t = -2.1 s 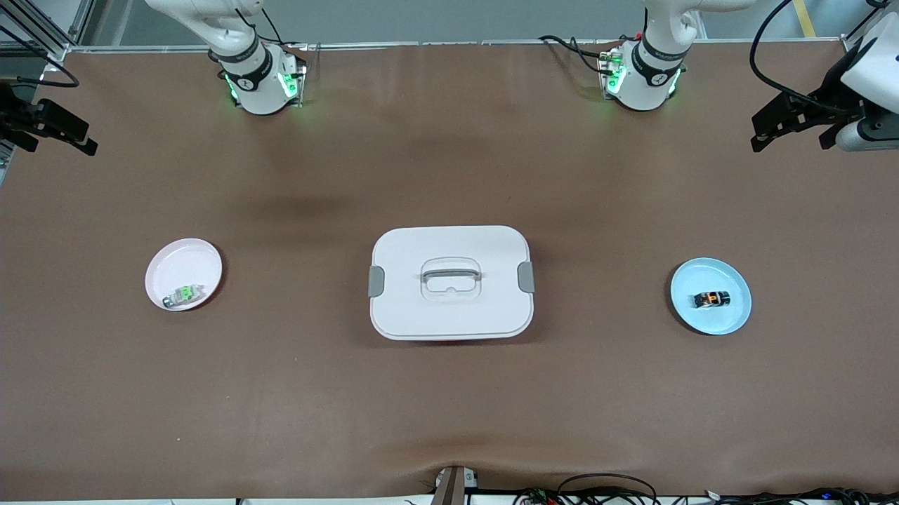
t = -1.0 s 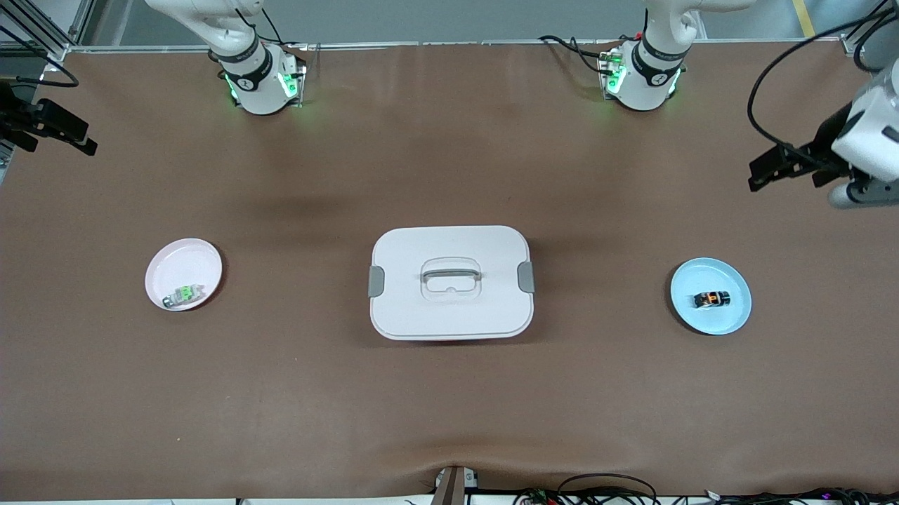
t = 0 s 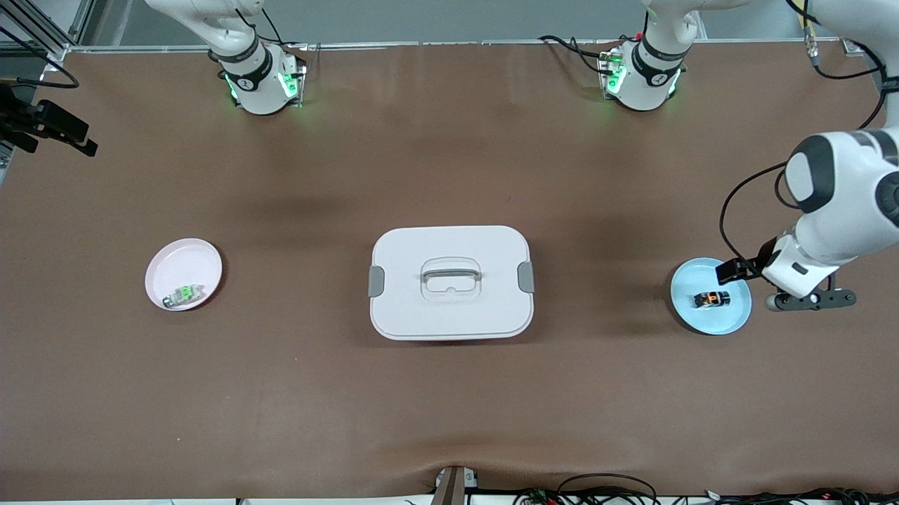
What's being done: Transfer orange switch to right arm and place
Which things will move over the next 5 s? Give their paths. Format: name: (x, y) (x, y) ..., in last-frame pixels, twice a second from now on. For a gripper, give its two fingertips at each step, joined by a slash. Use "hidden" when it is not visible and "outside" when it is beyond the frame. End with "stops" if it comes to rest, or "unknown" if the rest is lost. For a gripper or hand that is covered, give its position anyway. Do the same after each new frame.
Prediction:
orange and black switch: (712, 299) (712, 299) (712, 299) (712, 299) (712, 299) (712, 299) (712, 297) (711, 292) (711, 287) (686, 277) (634, 262)
robot's left gripper: (722, 281)/(766, 278) (705, 296)/(746, 293) (698, 303)/(736, 300) (699, 301)/(736, 299) (696, 301)/(733, 298) (695, 300)/(731, 298) (695, 301)/(727, 298) (704, 311)/(733, 309) (705, 301)/(737, 301) (692, 286)/(726, 284) (645, 277)/(678, 274)
robot's right gripper: (38, 147)/(93, 151) (38, 147)/(93, 151) (38, 148)/(93, 151) (37, 147)/(93, 151) (37, 148)/(93, 151) (38, 148)/(93, 151) (38, 148)/(93, 151) (38, 148)/(93, 151) (38, 148)/(93, 151) (41, 148)/(96, 151) (127, 144)/(181, 142)

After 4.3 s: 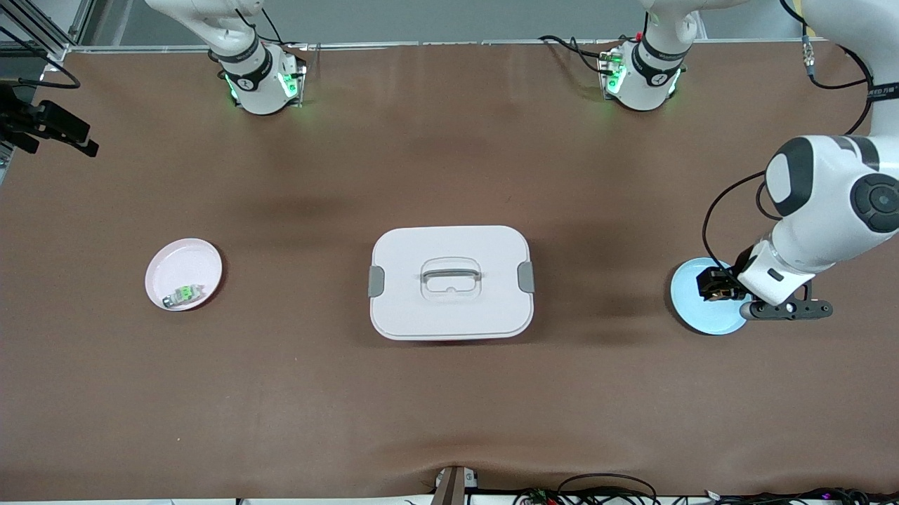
orange and black switch: (711, 285) (659, 269) (606, 254) (554, 238) (502, 215) (462, 188) (451, 181) (440, 174) stops
robot's left gripper: (703, 292)/(736, 292) (667, 280)/(701, 278) (611, 266)/(644, 260) (549, 244)/(578, 232) (493, 216)/(519, 199) (454, 191)/(478, 170) (439, 183)/(462, 161) (431, 177)/(454, 154) stops
robot's right gripper: (39, 148)/(94, 151) (72, 150)/(127, 150) (199, 138)/(250, 136) (293, 144)/(339, 147) (356, 156)/(393, 157) (407, 149)/(438, 151) (416, 162)/(446, 168) (425, 165)/(455, 171) (427, 167)/(457, 174) (427, 171)/(457, 179) (434, 173)/(457, 179)

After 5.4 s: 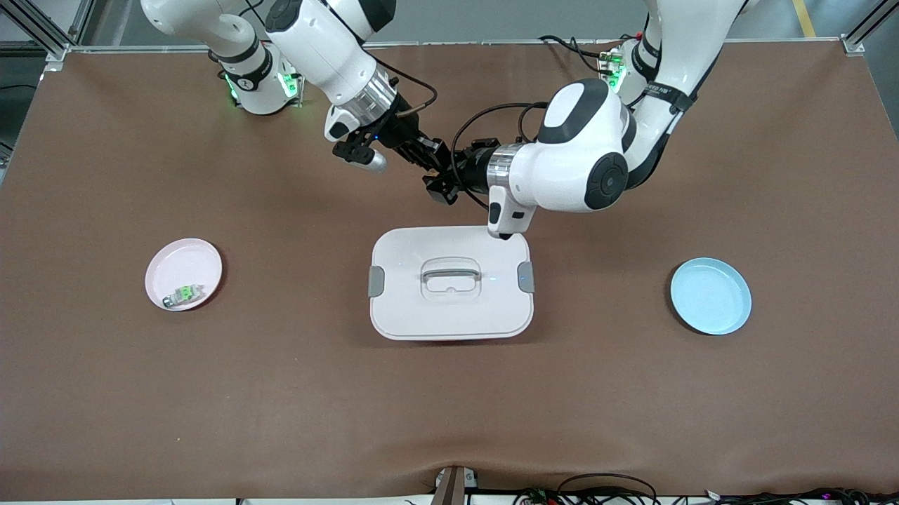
orange and black switch: (437, 173) (437, 173) (399, 171) (345, 172) (264, 181) (193, 200) (153, 225) (149, 243) (166, 252) (178, 254) (184, 255)
robot's left gripper: (426, 179)/(449, 156) (424, 183)/(453, 154) (438, 200)/(469, 169) (539, 266)/(568, 232) (627, 299)/(662, 269) (710, 290)/(755, 268) (743, 252)/(798, 236) (749, 229)/(809, 218) (754, 195)/(816, 186) (764, 178)/(826, 171) (760, 178)/(822, 171)
robot's right gripper: (440, 176)/(454, 180) (440, 176)/(453, 180) (422, 169)/(438, 172) (338, 166)/(357, 164) (254, 181)/(273, 171) (175, 202)/(192, 187) (138, 238)/(151, 222) (142, 250)/(152, 234) (158, 263)/(166, 248) (173, 262)/(179, 246) (178, 263)/(184, 248)

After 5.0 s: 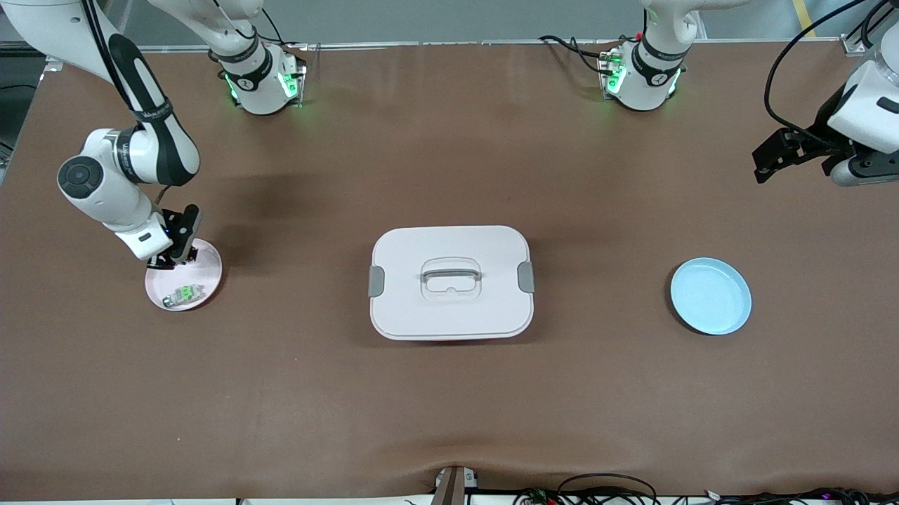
robot's left gripper: (760, 178)/(822, 171) (756, 179)/(817, 173) (748, 179)/(809, 173) (739, 175)/(799, 171) (739, 171)/(798, 167) (740, 169)/(799, 165) (742, 168)/(802, 163) (747, 168)/(807, 162) stops
robot's right gripper: (179, 263)/(185, 248) (184, 265)/(189, 251) (184, 266)/(190, 251) (174, 274)/(188, 242) (152, 277)/(181, 249) (144, 266)/(184, 262) (132, 269)/(174, 269) (105, 268)/(150, 270) (73, 244)/(122, 246) (36, 182)/(91, 186) (43, 149)/(96, 153)

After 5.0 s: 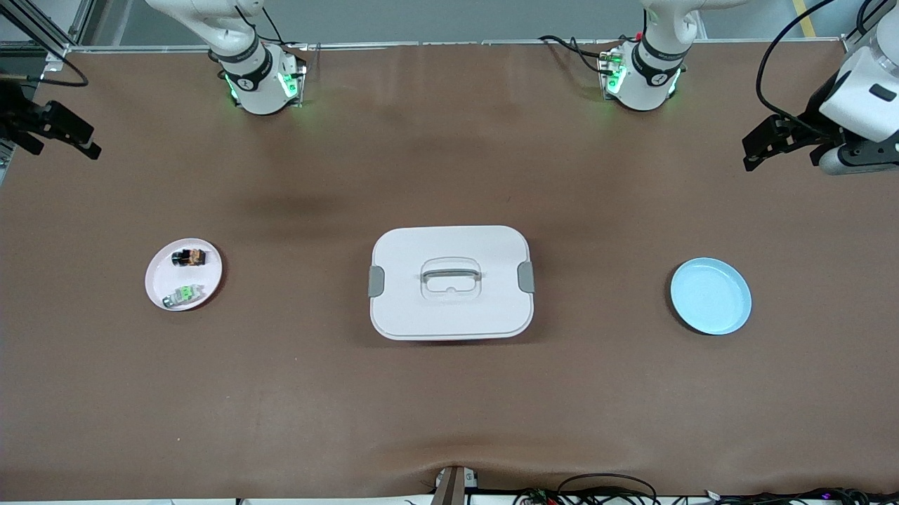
robot's left gripper: (749, 166)/(810, 161) (754, 165)/(815, 160) (753, 167)/(814, 162) (750, 169)/(811, 164) (753, 169)/(814, 164) (756, 169)/(817, 164) (764, 166)/(828, 161) (767, 156)/(831, 154) stops
robot's right gripper: (43, 150)/(96, 155) (46, 131)/(101, 134) stops

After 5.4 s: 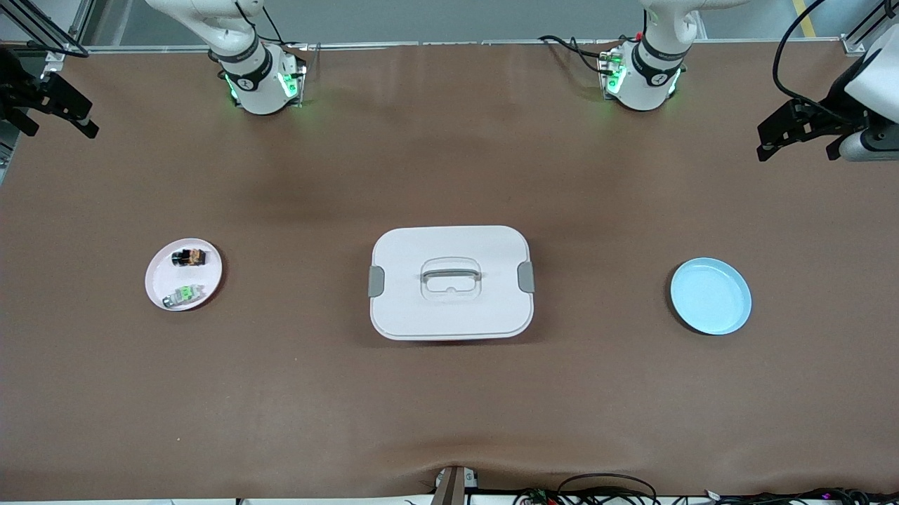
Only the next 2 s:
robot's left gripper: (762, 157)/(825, 155) (762, 161)/(826, 160) (762, 163)/(825, 162) (765, 170)/(828, 168) (761, 175)/(823, 174)
robot's right gripper: (38, 132)/(93, 134) (8, 150)/(68, 153) (4, 159)/(65, 161) (5, 171)/(65, 173) outside/(49, 187)

